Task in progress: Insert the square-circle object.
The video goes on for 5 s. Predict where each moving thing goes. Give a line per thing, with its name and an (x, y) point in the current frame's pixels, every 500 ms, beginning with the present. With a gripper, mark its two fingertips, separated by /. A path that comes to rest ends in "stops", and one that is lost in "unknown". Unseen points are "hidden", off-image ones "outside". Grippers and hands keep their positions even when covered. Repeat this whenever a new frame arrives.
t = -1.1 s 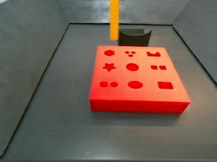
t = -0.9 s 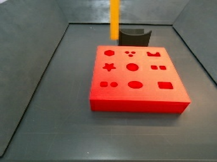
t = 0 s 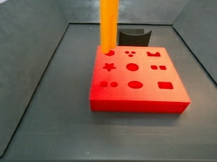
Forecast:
orange two-pronged peg: (109, 15) (106, 32) (107, 31) (109, 39) (111, 47) (109, 53) (108, 55) (108, 54) (109, 58) (109, 68) (107, 74)
gripper: outside (111, 20)/(102, 14) (108, 19)/(105, 12) (107, 19)/(110, 12) (109, 35)/(112, 27) (105, 43)/(107, 33) (106, 45)/(106, 35) (107, 44)/(107, 35) (108, 49)/(108, 39) (108, 62)/(108, 52) (105, 68)/(107, 58)

